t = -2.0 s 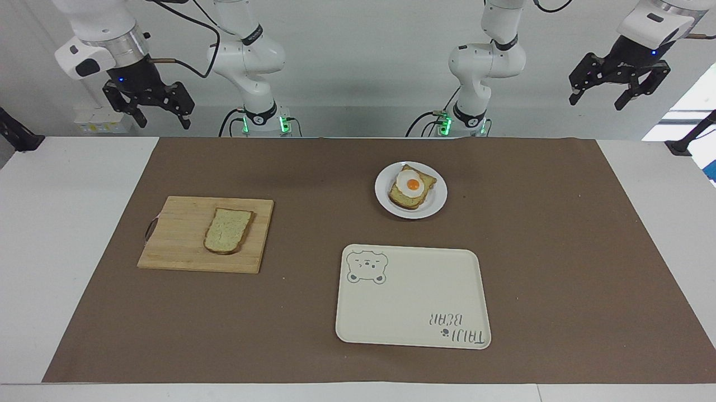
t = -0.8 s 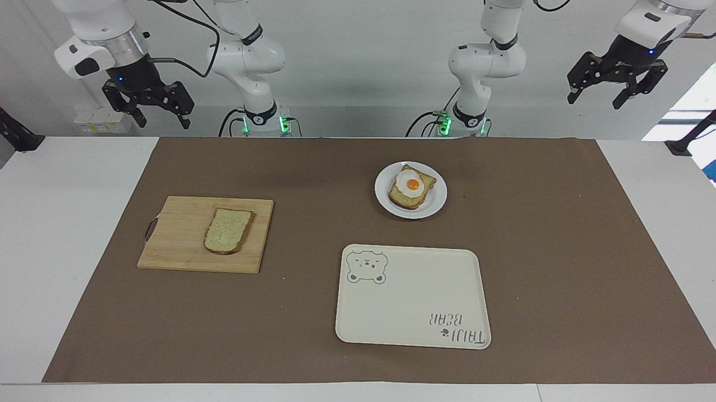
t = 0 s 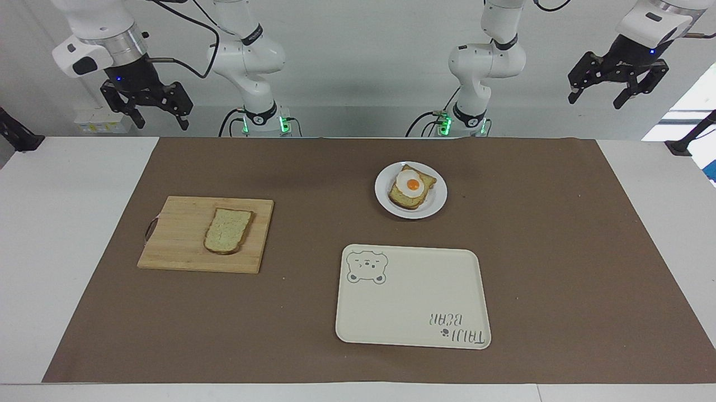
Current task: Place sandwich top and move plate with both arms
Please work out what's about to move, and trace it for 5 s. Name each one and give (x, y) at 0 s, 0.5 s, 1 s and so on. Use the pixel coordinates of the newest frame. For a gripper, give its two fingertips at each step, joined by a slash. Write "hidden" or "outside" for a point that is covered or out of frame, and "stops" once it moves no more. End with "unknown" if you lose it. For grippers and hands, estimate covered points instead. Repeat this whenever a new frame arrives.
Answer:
robot's right gripper: (143, 125)/(184, 127) (142, 125)/(184, 127) (142, 125)/(183, 127) (143, 124)/(184, 126) (143, 124)/(184, 126) (142, 124)/(182, 126) (141, 124)/(182, 126) (142, 120)/(182, 122) (142, 125)/(183, 126) (154, 148)/(193, 149) (171, 181)/(207, 182)

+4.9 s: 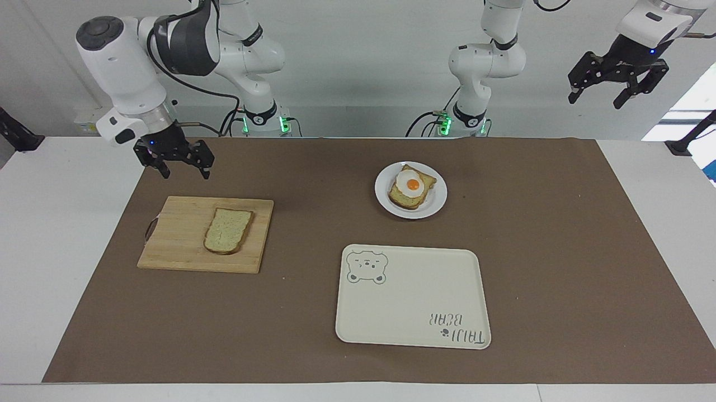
plain bread slice: (228, 231) (228, 231) (228, 231) (228, 231) (228, 231) (228, 231) (229, 231) (229, 231) (229, 231) (232, 232) (227, 214)
robot's right gripper: (169, 176)/(206, 177) (181, 203)/(214, 204) (194, 215)/(224, 216) (194, 224)/(223, 225) (199, 224)/(227, 226) (203, 224)/(230, 225) (213, 226)/(222, 226) (215, 226)/(217, 226) (215, 226)/(217, 226) (215, 225)/(217, 225) (211, 206)/(213, 206)

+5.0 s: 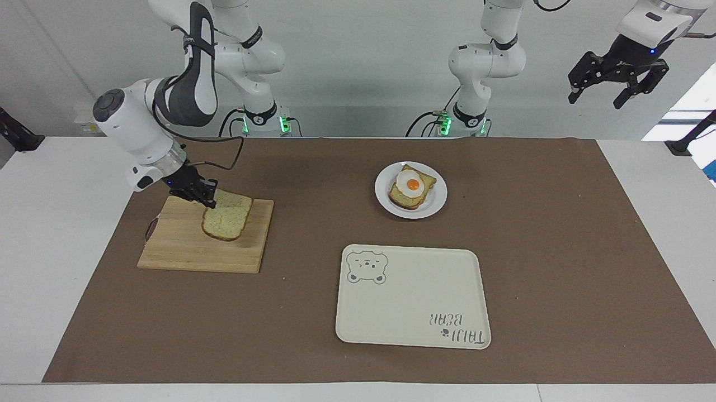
plain bread slice: (227, 214) (228, 193) (247, 190) (289, 183) (324, 176) (351, 169) (372, 170) (401, 176) (417, 182) stops
robot's right gripper: (211, 207)/(213, 206) (209, 182)/(211, 182) (232, 181)/(234, 181) (273, 175)/(275, 175) (306, 169)/(308, 169) (334, 163)/(336, 162) (352, 161)/(354, 160) (392, 166)/(394, 165) (405, 178)/(406, 177) stops

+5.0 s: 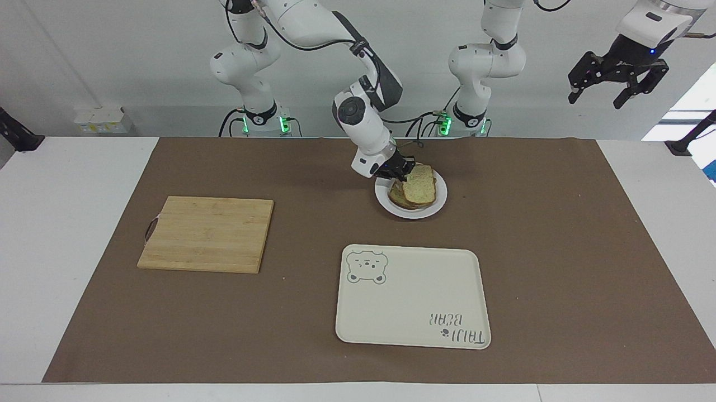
robot's left gripper: (574, 100)/(617, 104) (573, 100)/(615, 105) (558, 103)/(598, 109) (537, 118)/(574, 125) (506, 147)/(537, 156) (477, 168)/(496, 178) (459, 184)/(469, 191) (449, 188)/(456, 194) (435, 191)/(441, 195) (437, 191)/(439, 192) (442, 189)/(443, 190)
robot's right gripper: (403, 180)/(405, 180) (396, 182)/(411, 177) (383, 188)/(409, 180) (359, 195)/(387, 187) (325, 188)/(356, 181) (282, 176)/(316, 172) (231, 169)/(267, 168) (188, 156)/(227, 157) (158, 131)/(198, 134) (159, 124)/(199, 127) (157, 116)/(198, 117)

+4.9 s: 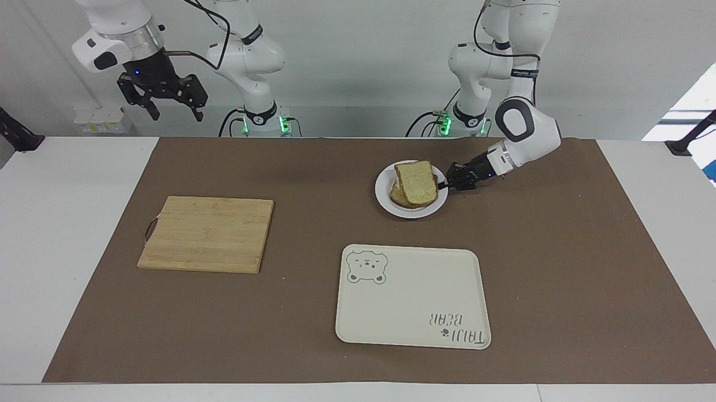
plain bread slice: (416, 183) (440, 198) (456, 238) (446, 265) (424, 269) (413, 272) stops
white round plate: (412, 189) (434, 206) (451, 247) (443, 274) (421, 278) (409, 280) stops
bread slice with fried egg: (413, 186) (435, 203) (452, 242) (444, 269) (422, 273) (410, 276) stops
robot's left gripper: (440, 189)/(441, 190) (467, 202)/(467, 203) (485, 238)/(486, 238) (476, 264)/(477, 264) (456, 268)/(456, 268) (442, 270)/(443, 271) (441, 273)/(452, 276) (461, 258)/(489, 267) (527, 214)/(567, 223) (586, 144)/(631, 151) (605, 97)/(649, 104)

